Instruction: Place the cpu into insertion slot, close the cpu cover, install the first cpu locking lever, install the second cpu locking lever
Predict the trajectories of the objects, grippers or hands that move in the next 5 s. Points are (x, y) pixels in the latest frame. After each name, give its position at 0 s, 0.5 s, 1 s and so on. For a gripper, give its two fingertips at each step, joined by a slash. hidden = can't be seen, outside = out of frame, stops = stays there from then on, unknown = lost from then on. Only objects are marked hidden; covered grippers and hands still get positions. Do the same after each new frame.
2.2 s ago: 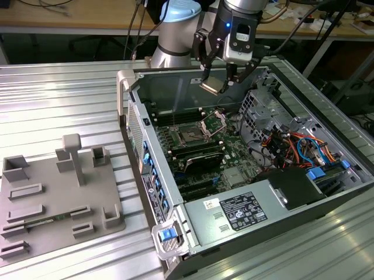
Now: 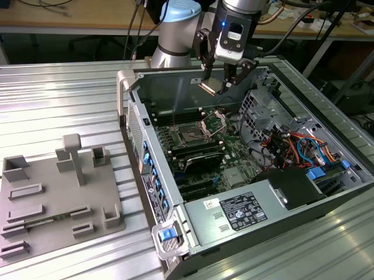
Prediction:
gripper: (223, 90)/(207, 79) (223, 90)/(209, 79) (222, 91)/(208, 79) (222, 91)/(208, 79) (222, 92)/(209, 79) (222, 92)/(209, 80) (220, 92)/(208, 80) (220, 93)/(209, 80) stops

